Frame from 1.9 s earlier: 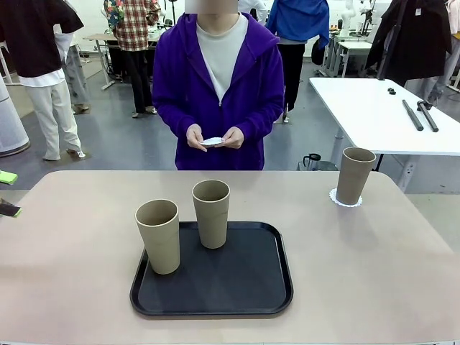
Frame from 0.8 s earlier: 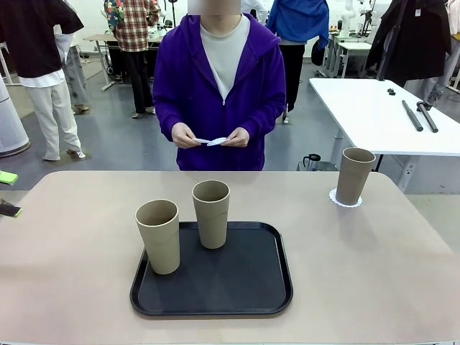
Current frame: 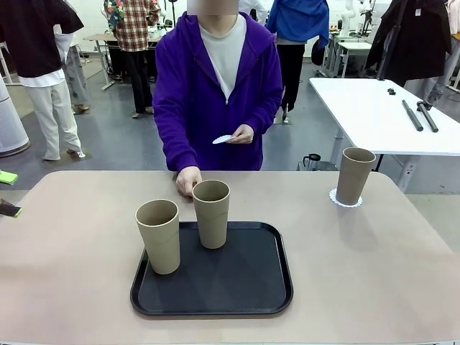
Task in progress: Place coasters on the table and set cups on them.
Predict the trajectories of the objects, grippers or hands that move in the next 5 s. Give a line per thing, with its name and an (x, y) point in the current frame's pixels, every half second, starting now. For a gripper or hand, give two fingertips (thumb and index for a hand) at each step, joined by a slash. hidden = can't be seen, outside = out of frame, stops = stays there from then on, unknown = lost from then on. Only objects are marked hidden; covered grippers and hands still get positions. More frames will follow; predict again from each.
white scalloped coaster: (224, 139) (218, 143) (206, 145) (204, 146) (205, 146) (212, 146) (218, 146) stops
hand on the left: (200, 186)/(190, 195) (204, 151)/(201, 158) (200, 146)/(198, 150) (197, 147)/(197, 151) (199, 147)/(198, 152) (206, 147)/(205, 151) (212, 146)/(211, 150) stops
hand on the right: (233, 136)/(226, 142) (227, 140)/(221, 146) (216, 144)/(209, 149) (213, 144)/(207, 150) (214, 146)/(209, 151) (221, 145)/(216, 150) (224, 145)/(221, 150) stops
robot's right gripper: outside outside outside outside (458, 161)/outside (382, 127)/(375, 138) (329, 170)/(323, 188) (327, 174)/(321, 191) (313, 172)/(313, 190) (295, 174)/(299, 195) (269, 197)/(275, 219)

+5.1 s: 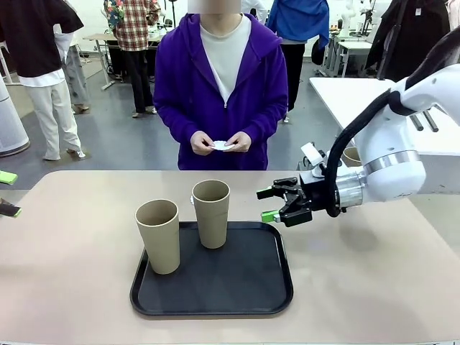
tall tan cup: (211, 214) (211, 214) (211, 214) (211, 214) (211, 214) (211, 214) (211, 214) (211, 214) (208, 203) (199, 174) (190, 146)
robot's right gripper: (266, 197)/(272, 218) (266, 196)/(272, 217) (258, 197)/(263, 220) (242, 210)/(246, 233) (238, 210)/(242, 233) (231, 210)/(235, 232) (223, 214)/(228, 236) (212, 219)/(216, 237) (211, 216)/(215, 235) (199, 170)/(198, 187) (195, 145)/(191, 160)

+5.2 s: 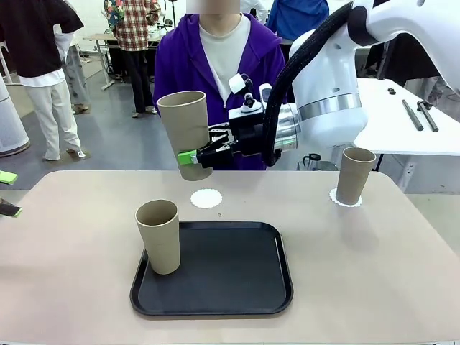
tall tan cup: (187, 134) (203, 126) (210, 128) (209, 134) (207, 136) (207, 146) (207, 162) (207, 173) stops
robot's right gripper: (194, 145)/(190, 160) (211, 131)/(209, 144) (216, 133)/(214, 143) (208, 140)/(206, 150) (208, 142)/(206, 151) (206, 147)/(205, 158) (209, 177)/(209, 189) (205, 174)/(204, 186) (204, 177)/(204, 189) stops

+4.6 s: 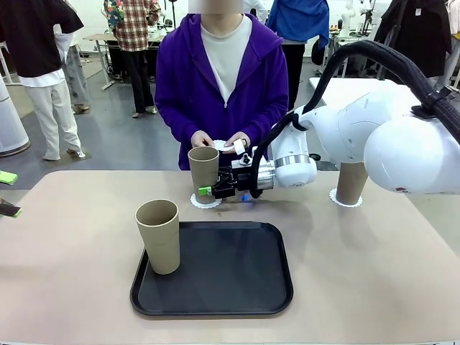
robot's right gripper: (206, 178)/(206, 192) (206, 178)/(206, 191) (209, 177)/(210, 189) (212, 179)/(212, 191) (219, 181)/(219, 192) (240, 180)/(236, 189) (280, 164)/(263, 174) (275, 142)/(251, 153) (275, 146)/(252, 157) (275, 146)/(252, 157) (317, 151)/(292, 162)

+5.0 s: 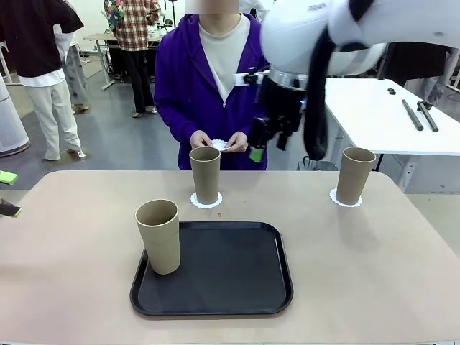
white scalloped coaster: (219, 145) (219, 145) (219, 145) (219, 145) (219, 145) (218, 146) (217, 146) (191, 153) (88, 195) (84, 200) (81, 206)
hand on the left: (212, 145)/(211, 149) (212, 145)/(211, 149) (213, 145)/(211, 149) (213, 145)/(211, 149) (212, 145)/(211, 149) (212, 145)/(210, 150) (209, 145)/(208, 150) (182, 151)/(181, 155) (83, 190)/(73, 189) (124, 174)/(117, 176) (165, 158)/(161, 163)
hand on the right: (226, 146)/(221, 152) (226, 147)/(221, 152) (227, 147)/(221, 152) (227, 147)/(221, 152) (226, 147)/(221, 151) (225, 147)/(221, 151) (224, 146)/(220, 151) (217, 139)/(216, 147) (213, 129)/(207, 137) (212, 131)/(206, 139) (211, 133)/(205, 141)
robot's right gripper: (317, 151)/(292, 162) (427, 172)/(393, 176) (435, 173)/(399, 176) (446, 177)/(418, 164) outside outside outside stops

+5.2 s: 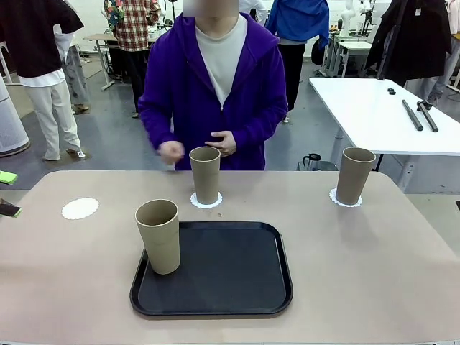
hand on the left: (182, 152)/(179, 158) outside outside outside (229, 160)/(236, 169) stops
hand on the right: (211, 134)/(205, 142) (202, 145)/(201, 155) (203, 146)/(202, 155) (208, 148)/(206, 156) (216, 149)/(216, 158) stops
robot's left gripper: (32, 176)/(36, 206) (32, 176)/(36, 206) (78, 175)/(77, 182) (110, 216)/(112, 198) (121, 222)/(122, 201) (120, 218)/(127, 198) (95, 211)/(117, 188) (119, 235)/(135, 212) (130, 241)/(144, 218) (130, 241)/(146, 218) (139, 246)/(156, 221)

